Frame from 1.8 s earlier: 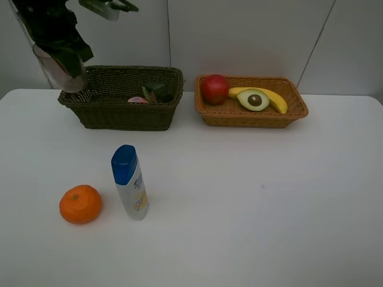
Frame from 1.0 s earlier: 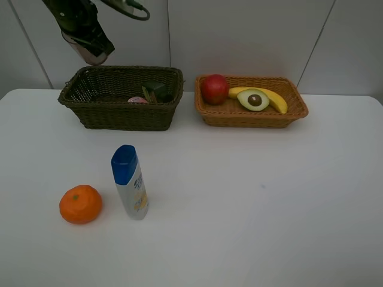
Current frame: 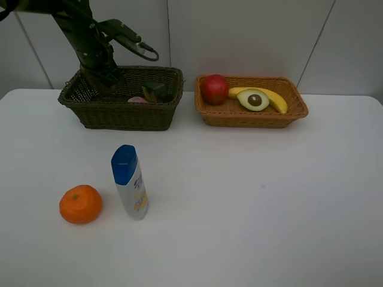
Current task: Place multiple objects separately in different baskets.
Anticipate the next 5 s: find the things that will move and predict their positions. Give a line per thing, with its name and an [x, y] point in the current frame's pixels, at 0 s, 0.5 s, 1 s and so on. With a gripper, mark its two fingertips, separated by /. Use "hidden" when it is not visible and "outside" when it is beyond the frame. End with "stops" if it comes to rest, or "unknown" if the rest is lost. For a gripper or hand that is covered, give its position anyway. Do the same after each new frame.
translucent brown cup: [101, 78] [103, 80] [114, 87] [114, 87] [114, 87] [114, 87] [114, 87] [114, 87] hidden hidden hidden
black robot gripper: [112, 86]/[98, 80] [113, 88]/[97, 80] [120, 93]/[95, 78] [119, 91]/[94, 75] [117, 78]/[90, 62] [119, 68]/[88, 58] [146, 75]/[110, 68] [178, 90]/[137, 81] [167, 125]/[126, 113] [154, 161]/[113, 146] [150, 180]/[109, 164]

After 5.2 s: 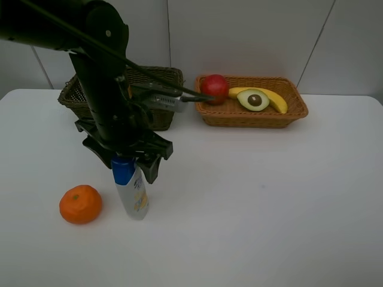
white bottle with blue cap: [130, 182] [127, 183] [127, 183] [128, 143] [129, 102] [114, 58] [76, 38] [63, 40] [68, 50] [79, 68] [87, 80]
black robot gripper: [151, 184]/[111, 168] [140, 180]/[120, 170] [139, 179]/[120, 170] [141, 138]/[121, 130] [142, 97]/[121, 90] [127, 52]/[106, 46] [88, 33]/[69, 27] [74, 36]/[56, 30] [78, 47]/[62, 41] [88, 65]/[73, 59] [96, 78]/[81, 71]

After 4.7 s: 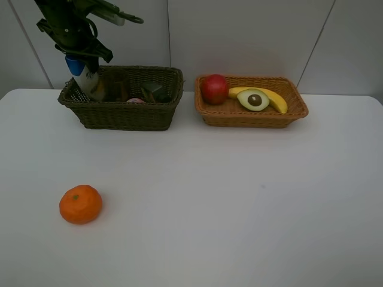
white bottle with blue cap: [86, 76] [88, 83] [90, 86] [92, 90] [93, 92] [99, 93] [113, 97] [117, 105] stops
black robot gripper: [94, 73]/[80, 66] [96, 80]/[82, 73] [98, 82]/[82, 74] [101, 82]/[80, 72] [105, 80]/[77, 68] [100, 74]/[70, 62] [94, 69]/[60, 58] [87, 66]/[50, 54] [73, 98]/[31, 82] [73, 151]/[37, 130] [78, 200]/[56, 180]

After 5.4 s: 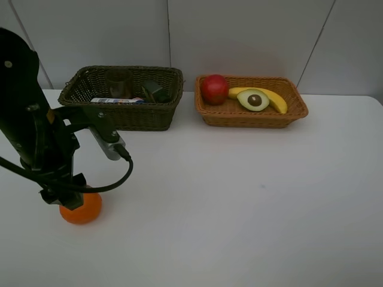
orange: [81, 204] [81, 204] [81, 204] [81, 204] [81, 205] [79, 199] [76, 191] [92, 171] [142, 128] [185, 95] [217, 78]
black robot gripper: [75, 209]/[59, 188] [78, 210]/[63, 189] [86, 217]/[71, 194] [86, 224]/[74, 198] [86, 225]/[75, 200] [84, 219]/[73, 194] [83, 210]/[70, 186] [100, 188]/[86, 166] [150, 143]/[134, 125] [195, 107]/[179, 92] [225, 91]/[211, 77]

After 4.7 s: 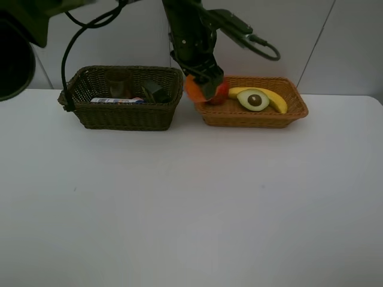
orange: [200, 87] [229, 71] [236, 73] [236, 77] [237, 81] [237, 87] [238, 98] [239, 102] stops
avocado half: [254, 100] [254, 100] [254, 100] [254, 100] [254, 100] [255, 100] [260, 102] stops
black robot gripper: [209, 98]/[196, 84] [237, 86]/[224, 71] [244, 91]/[229, 73] [244, 95]/[230, 77] [245, 98]/[231, 81] [246, 101]/[231, 83] [247, 103]/[230, 82] [246, 101]/[229, 80] [242, 96]/[226, 76] [231, 90]/[213, 69] [200, 75]/[174, 52]

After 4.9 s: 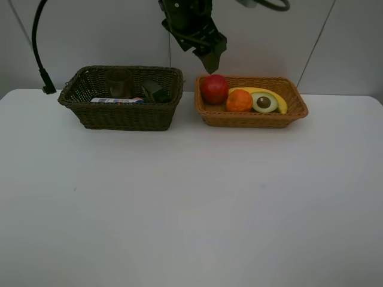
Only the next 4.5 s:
black robot gripper: [212, 74]/[186, 51] [134, 86]/[108, 62] [47, 115]/[9, 90] outside outside outside outside outside outside outside

